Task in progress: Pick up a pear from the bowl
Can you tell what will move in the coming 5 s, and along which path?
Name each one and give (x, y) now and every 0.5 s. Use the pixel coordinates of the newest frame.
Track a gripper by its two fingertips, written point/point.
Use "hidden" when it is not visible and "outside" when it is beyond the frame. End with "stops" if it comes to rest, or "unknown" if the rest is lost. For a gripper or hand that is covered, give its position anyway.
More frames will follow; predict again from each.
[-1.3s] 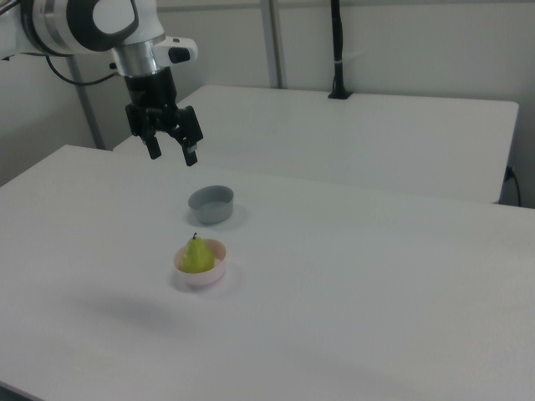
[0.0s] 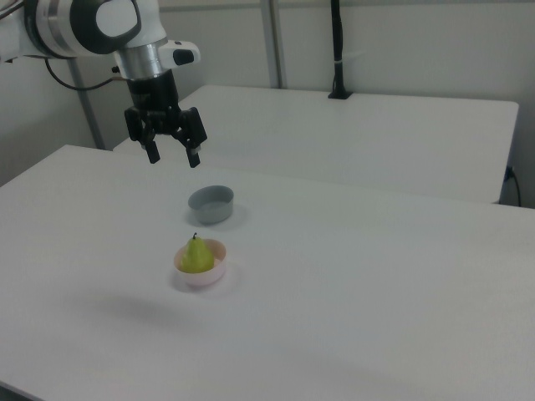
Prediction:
green pear: (196, 257) (196, 257) (196, 257) (196, 257) (196, 257) (196, 257) (195, 254) (191, 238) (187, 222) (192, 209) (219, 205)
gripper: (195, 165)/(158, 162) (199, 186)/(158, 186) (210, 222)/(170, 221) (218, 244)/(180, 244) (214, 253)/(178, 253) (212, 257)/(180, 257) (214, 260)/(182, 259) (212, 260)/(185, 260) (208, 241)/(180, 241) (196, 201)/(167, 199) (220, 199)/(192, 195)

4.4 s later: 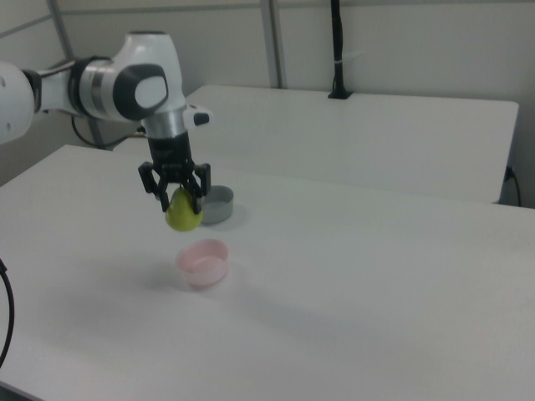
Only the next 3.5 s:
green pear: (184, 211) (211, 206) (238, 202) (269, 239) (287, 261) (294, 268) stops
gripper: (197, 212)/(169, 211) (210, 195)/(182, 192) (250, 205)/(223, 200) (288, 246)/(262, 240) (303, 270)/(278, 263) (309, 268)/(275, 260) (303, 241)/(269, 232) (237, 194)/(205, 186)

